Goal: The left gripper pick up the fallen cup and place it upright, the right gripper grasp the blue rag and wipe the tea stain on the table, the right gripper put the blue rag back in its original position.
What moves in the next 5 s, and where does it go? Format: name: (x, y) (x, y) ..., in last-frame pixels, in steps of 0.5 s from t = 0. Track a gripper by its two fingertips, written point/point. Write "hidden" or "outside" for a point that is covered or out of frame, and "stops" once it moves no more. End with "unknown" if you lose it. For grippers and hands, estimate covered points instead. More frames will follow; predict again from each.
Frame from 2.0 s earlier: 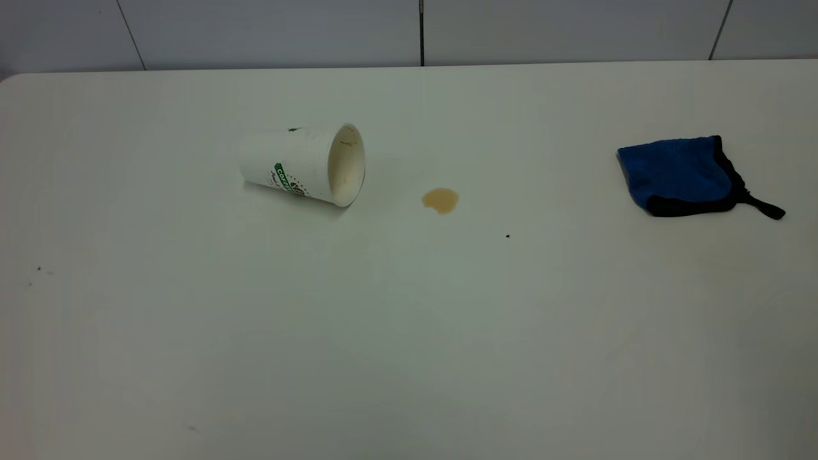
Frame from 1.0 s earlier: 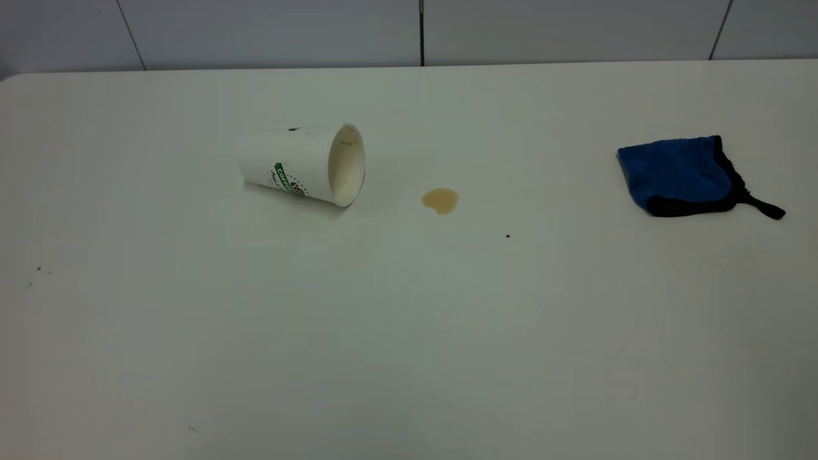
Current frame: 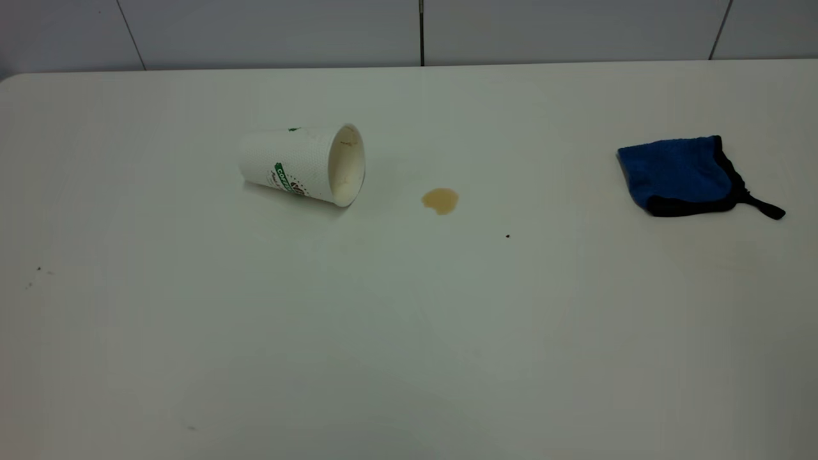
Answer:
white paper cup: (304, 165) (304, 165) (304, 165) (304, 165) (304, 165) (304, 165) (304, 165) (288, 148) (269, 128) (249, 109) (240, 85)
robot's left gripper: outside outside outside outside (202, 53)/(256, 95) (272, 105)/(312, 150) (308, 98)/(351, 135) (307, 122)/(349, 154) (283, 137)/(309, 156) (241, 97)/(241, 97) (202, 12)/(203, 13)

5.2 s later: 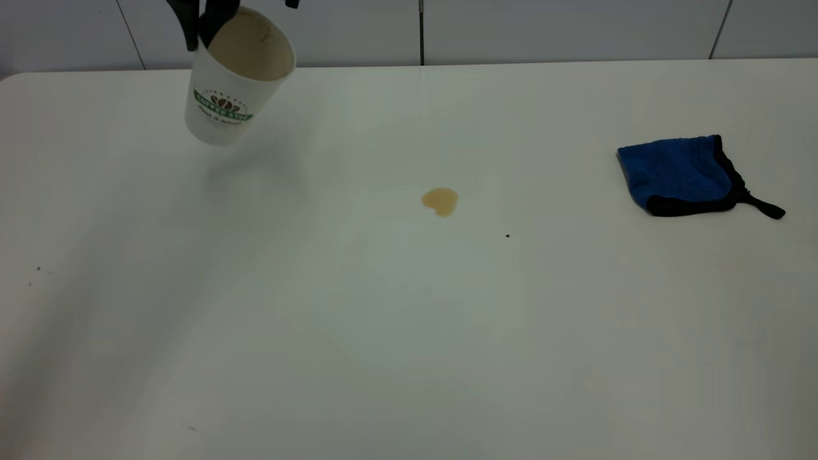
white paper cup: (238, 75) (260, 90) (308, 132) (323, 135) stops
robot's left gripper: (194, 37)/(195, 37) (215, 58)/(217, 58) (264, 108)/(267, 108) (284, 112)/(288, 112) (276, 113)/(299, 108) (257, 100)/(308, 89) outside outside outside outside outside

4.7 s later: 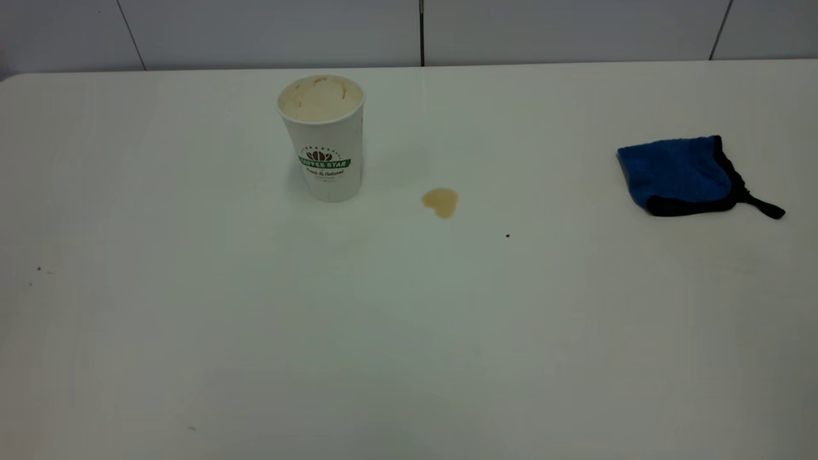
robot's right gripper: outside outside outside outside outside outside outside outside outside (677, 128)/(738, 119) (637, 157)/(686, 149)

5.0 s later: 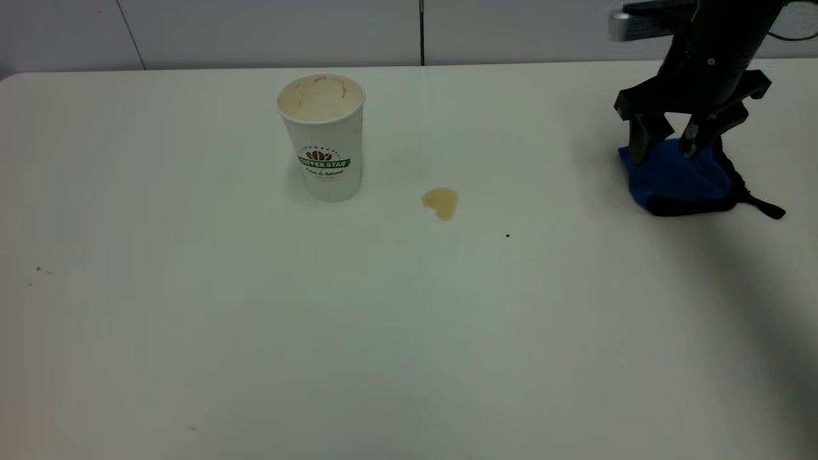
blue rag with black trim: (686, 178) (685, 178) (654, 185) (544, 220) (465, 222) (470, 185) (561, 153) (624, 147) (648, 149) stops
robot's right gripper: (636, 156)/(686, 147) (652, 183)/(699, 176) (664, 183)/(669, 183) (520, 226)/(524, 225) (458, 235)/(462, 233) (435, 180)/(439, 179) (561, 164)/(565, 164) (650, 133)/(660, 132) (615, 124)/(668, 123) outside outside

